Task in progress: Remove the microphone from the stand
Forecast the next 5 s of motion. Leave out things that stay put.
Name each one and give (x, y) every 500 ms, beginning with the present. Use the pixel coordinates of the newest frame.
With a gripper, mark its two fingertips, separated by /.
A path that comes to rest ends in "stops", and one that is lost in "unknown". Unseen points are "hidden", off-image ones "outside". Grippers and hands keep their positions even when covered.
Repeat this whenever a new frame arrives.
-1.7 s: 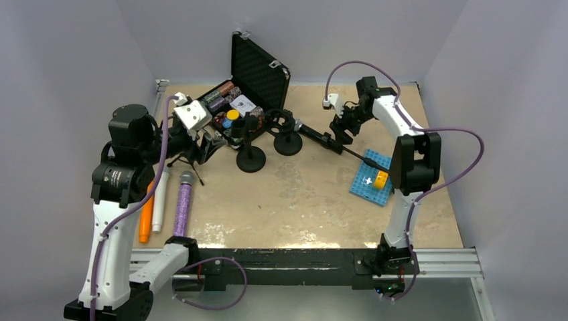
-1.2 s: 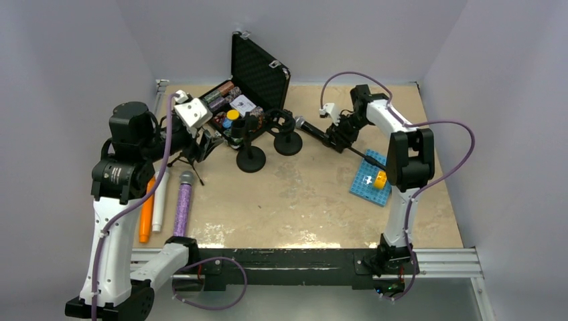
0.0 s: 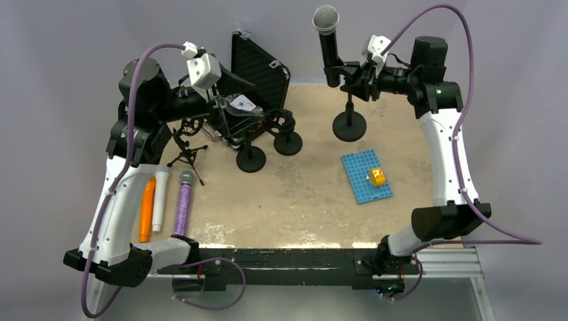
black microphone with silver head: (328, 45) (295, 93) (274, 122) (273, 139) (272, 140) (271, 141) (271, 143) (271, 144) (271, 144) (265, 135) (246, 116)
black round-base microphone stand with clip: (349, 106) (315, 153) (297, 174) (282, 187) stops
robot's left gripper: (255, 87)/(263, 115) (275, 95)/(279, 125) (282, 110)/(285, 125) (283, 128)/(285, 139) (282, 130)/(284, 141) (281, 130)/(283, 141) (281, 131)/(283, 143) (281, 132)/(283, 144) (281, 132)/(282, 144) (279, 130)/(282, 142) (257, 95)/(261, 111)
robot's right gripper: (341, 86)/(343, 79) (305, 141)/(305, 133) (291, 155)/(290, 148) (295, 171)/(292, 146) (294, 166)/(291, 145) (288, 164)/(286, 153) (289, 166)/(287, 155) (290, 175)/(286, 154) (287, 175)/(285, 160) (287, 170)/(285, 162) (286, 169)/(285, 158)

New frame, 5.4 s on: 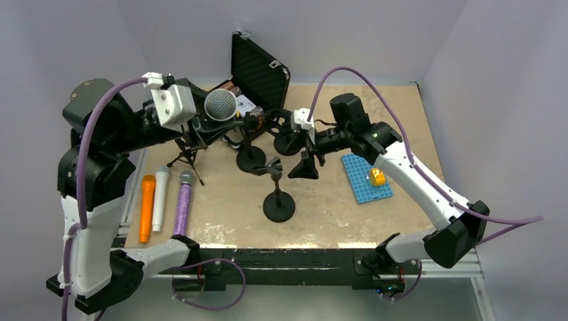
black microphone with silver head: (223, 112) hidden hidden (149, 207) (158, 197) (157, 197) (160, 198) (166, 205) (170, 212) stops
orange microphone: (146, 209) (146, 209) hidden hidden (146, 209) (146, 211) (146, 214) hidden hidden (121, 215) (121, 215)
white microphone: (160, 199) (160, 199) (160, 199) (160, 199) (162, 199) (160, 199) (157, 199) hidden hidden (136, 200) (136, 200)
robot's left gripper: (237, 101)/(243, 119) (181, 133)/(191, 145) (137, 177)/(150, 184) (145, 190)/(158, 191) (156, 177)/(167, 177) (153, 187)/(164, 187) (156, 188)/(167, 188) (154, 188)/(168, 188) (149, 185)/(166, 185) (145, 182)/(169, 184) (188, 177)/(210, 192)
robot's right gripper: (288, 176)/(287, 151) (296, 180)/(294, 152) (303, 188)/(301, 160) (307, 195)/(305, 166) (311, 196)/(310, 167) (312, 196)/(311, 167) (312, 197)/(311, 168) (312, 198)/(311, 169) (312, 198)/(311, 169) (313, 192)/(311, 160) (270, 183)/(266, 149)

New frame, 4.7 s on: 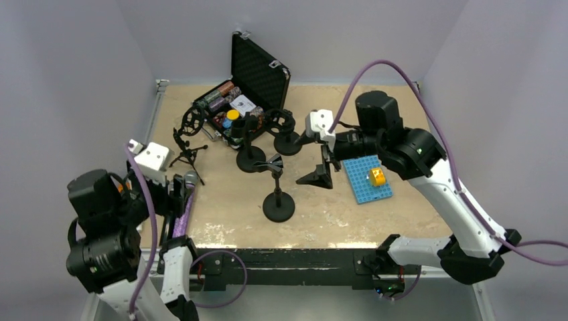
black round-base microphone stand with clip: (277, 191) (277, 191) (286, 188) (298, 184) (303, 193) (305, 194) (307, 190) (306, 183) (302, 180) (302, 188) (300, 194)
robot's left gripper: (167, 176)/(193, 186) (192, 178)/(213, 194) (200, 182)/(219, 201) (230, 161)/(233, 184) (278, 175)/(276, 194) (312, 176)/(308, 193) (312, 186)/(310, 193) (306, 176)/(306, 181) (298, 176)/(299, 181) (297, 170)/(296, 193) (302, 187)/(297, 203)
robot's right gripper: (297, 181)/(294, 145) (262, 184)/(260, 155) (260, 172)/(260, 165) (302, 155)/(302, 151) (320, 178)/(320, 173) (324, 184)/(323, 179) (324, 184)/(323, 179) (327, 159)/(329, 155) (335, 153)/(337, 153) (334, 172)/(335, 169) (330, 182)/(329, 177)

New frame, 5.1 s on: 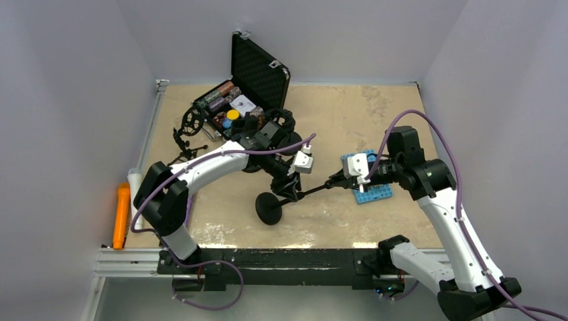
black round-base microphone stand with clip: (299, 196) (299, 186) (300, 183) (306, 192) (312, 191) (310, 184) (309, 180) (309, 178) stops
robot's left gripper: (301, 191)/(298, 200) (296, 180)/(296, 186) (293, 175)/(296, 192) (304, 176)/(301, 193) (319, 185)/(316, 200) (324, 186)/(323, 192) (313, 170)/(318, 180) (312, 161)/(319, 183) (296, 155)/(302, 179) (266, 139)/(276, 166) (267, 139)/(276, 166)
robot's right gripper: (330, 182)/(330, 178) (329, 152)/(331, 151) (336, 149)/(338, 149) (332, 171)/(332, 166) (332, 177)/(331, 172) (331, 171)/(331, 166) (338, 146)/(340, 146) (338, 143)/(340, 141) (324, 145)/(326, 142) (307, 154)/(308, 150) (293, 163)/(294, 160)

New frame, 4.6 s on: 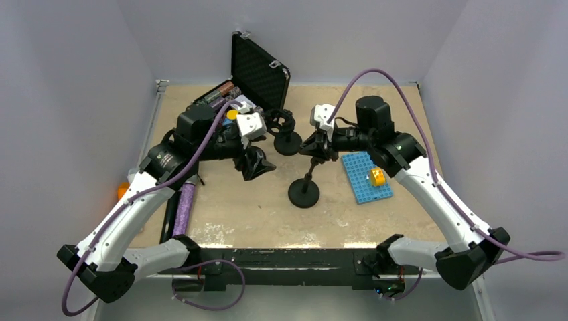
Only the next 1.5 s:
robot's right gripper: (301, 152)/(301, 148) (294, 164)/(295, 161) (301, 144)/(303, 141) (301, 139)/(303, 136)

